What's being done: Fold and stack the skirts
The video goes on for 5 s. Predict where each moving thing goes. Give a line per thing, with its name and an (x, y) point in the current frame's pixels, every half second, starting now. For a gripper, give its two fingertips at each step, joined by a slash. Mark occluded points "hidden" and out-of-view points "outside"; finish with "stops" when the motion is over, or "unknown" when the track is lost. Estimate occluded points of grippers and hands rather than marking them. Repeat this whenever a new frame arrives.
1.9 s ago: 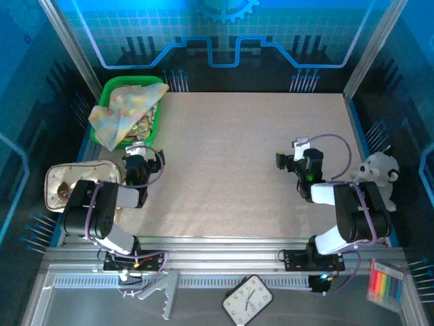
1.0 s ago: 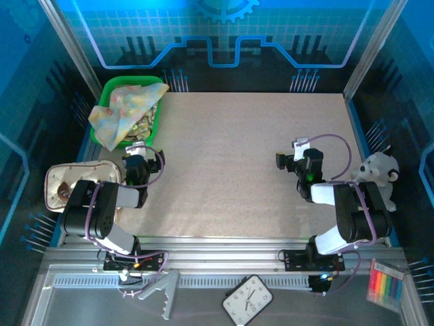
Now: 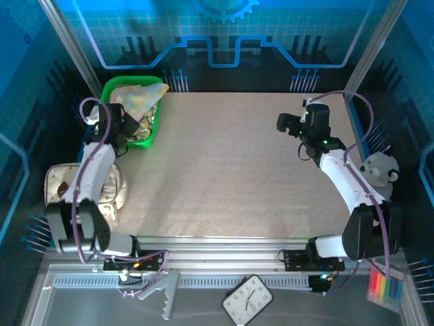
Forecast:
pastel floral skirt: (126, 113) (127, 113) (131, 113) (184, 132) (218, 143) (218, 143) (222, 141) (232, 135) (236, 138) (240, 149) (243, 154)
robot's left gripper: (111, 143)/(128, 124) (118, 124)/(132, 113) (124, 110)/(125, 110) (195, 116)/(195, 116) (249, 143)/(261, 140) (186, 134)/(207, 124) (169, 151)/(189, 141) (189, 149)/(208, 140) (205, 145)/(224, 139) (206, 168)/(225, 159) (175, 185)/(193, 175)
robot's right gripper: (284, 118)/(308, 123) (289, 120)/(315, 124) (309, 129)/(335, 138) (293, 130)/(315, 138) (275, 149)/(294, 154) (257, 161)/(276, 166) (254, 159)/(262, 161) (234, 171)/(243, 171) (279, 128)/(296, 134) (267, 146)/(286, 151) (246, 132)/(266, 135)

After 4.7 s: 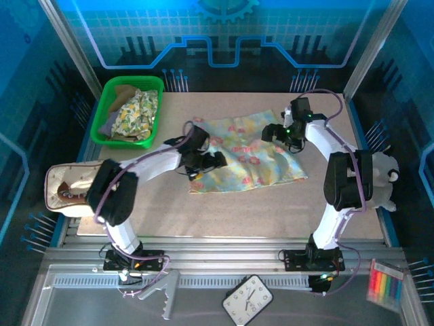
pastel floral skirt: (243, 154) (243, 155) (243, 155) (243, 157) (243, 159) (244, 159) (245, 158) (243, 161) (241, 163) (240, 162) (232, 156)
robot's left gripper: (202, 176)/(222, 167) (181, 187)/(194, 181) (190, 187)/(197, 185) (192, 186)/(192, 186) (198, 200)/(198, 200) (198, 200)/(199, 200) (198, 199)/(198, 199) (196, 202)/(196, 202) (195, 205)/(195, 205) (195, 205)/(196, 205) (190, 184)/(190, 184)
robot's right gripper: (264, 139)/(284, 144) (232, 131)/(252, 133) (226, 137)/(245, 139) (222, 139)/(241, 143) (189, 147)/(206, 148) (187, 150)/(200, 148) (195, 150)/(198, 149) (187, 145)/(198, 141) (184, 158)/(192, 155) (185, 157)/(189, 156) (207, 135)/(208, 135)

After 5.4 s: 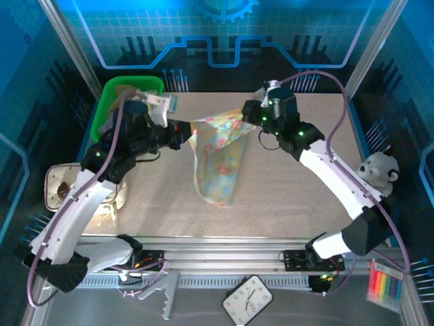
pastel floral skirt: (218, 145) (236, 124) (229, 73) (231, 108) (233, 143) (228, 147) (224, 150) (221, 153) stops
robot's left gripper: (193, 125)/(193, 125) (204, 68)/(204, 69) (195, 41)/(196, 41) (173, 166)/(196, 172) (196, 150)/(219, 146) (194, 174)/(211, 161) (187, 188)/(203, 174) (167, 195)/(180, 179) (172, 206)/(178, 197) (173, 203)/(176, 199) (174, 188)/(174, 188)
robot's right gripper: (245, 105)/(246, 106) (261, 74)/(261, 75) (259, 58)/(259, 58) (245, 178)/(258, 182) (237, 153)/(257, 161) (239, 171)/(258, 181) (244, 175)/(262, 187) (248, 172)/(264, 184) (240, 171)/(256, 183) (241, 172)/(257, 184) (247, 177)/(263, 190)

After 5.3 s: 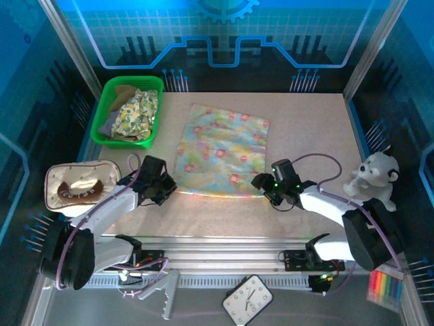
pastel floral skirt: (222, 153) (222, 153) (222, 153) (222, 153) (222, 153) (226, 155) (228, 145) (229, 138) (229, 135) stops
robot's left gripper: (173, 190)/(174, 189) (173, 190)/(173, 190) (173, 190)/(173, 190) (173, 192)/(173, 192) (173, 192)/(173, 192) (174, 185)/(174, 184) (181, 132)/(181, 132) (191, 106)/(191, 106) (197, 96)/(197, 96) (199, 100)/(199, 100) (186, 108)/(203, 97)
robot's right gripper: (254, 184)/(264, 194) (258, 187)/(266, 195) (259, 189)/(266, 197) (260, 188)/(264, 193) (261, 188)/(262, 190) (266, 191)/(266, 191) (272, 159)/(273, 159) (271, 130)/(271, 130) (273, 126)/(273, 126) (270, 128)/(271, 128) (269, 118)/(281, 131)

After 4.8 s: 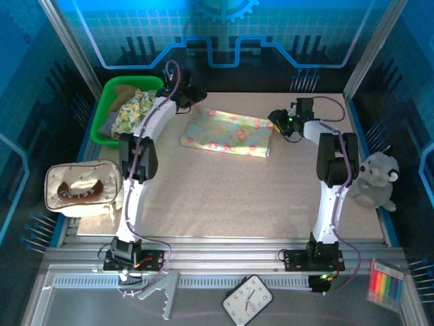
pastel floral skirt: (228, 132) (228, 131) (227, 140) (226, 156) (224, 165) (223, 166) (222, 166) stops
robot's left gripper: (191, 100)/(201, 94) (196, 123)/(212, 112) (196, 142)/(212, 131) (194, 165)/(209, 152) (188, 174)/(204, 159) (207, 148)/(221, 133) (202, 151)/(215, 136) (210, 162)/(223, 146) (202, 179)/(216, 164) (186, 169)/(204, 155) (170, 178)/(188, 165)
robot's right gripper: (268, 119)/(274, 125) (251, 113)/(266, 123) (240, 137)/(256, 148) (241, 154)/(258, 164) (240, 153)/(258, 163) (228, 134)/(242, 144) (243, 140)/(260, 150) (233, 154)/(250, 164) (236, 166)/(255, 175) (258, 170)/(275, 182) (257, 175)/(268, 189)

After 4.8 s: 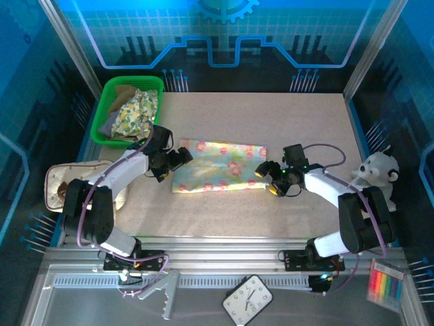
pastel floral skirt: (220, 166) (218, 166) (217, 165) (217, 165) (218, 165) (209, 164) (207, 166) (202, 167) (198, 169) (197, 171) (195, 173)
robot's left gripper: (169, 175)/(188, 162) (172, 179)/(189, 168) (168, 178)/(185, 168) (215, 177)/(215, 177) (220, 186)/(221, 186) (221, 185)/(221, 184) (178, 169)/(181, 167) (180, 184)/(180, 184) (179, 187)/(179, 186) (178, 186)/(178, 186) (159, 181)/(162, 178)
robot's right gripper: (257, 174)/(269, 187) (256, 177)/(264, 187) (261, 179)/(261, 180) (261, 178)/(262, 178) (261, 174)/(262, 175) (231, 161)/(231, 161) (233, 165)/(233, 165) (206, 157)/(206, 157) (191, 180)/(191, 179) (183, 177)/(184, 176) (183, 165)/(190, 162)

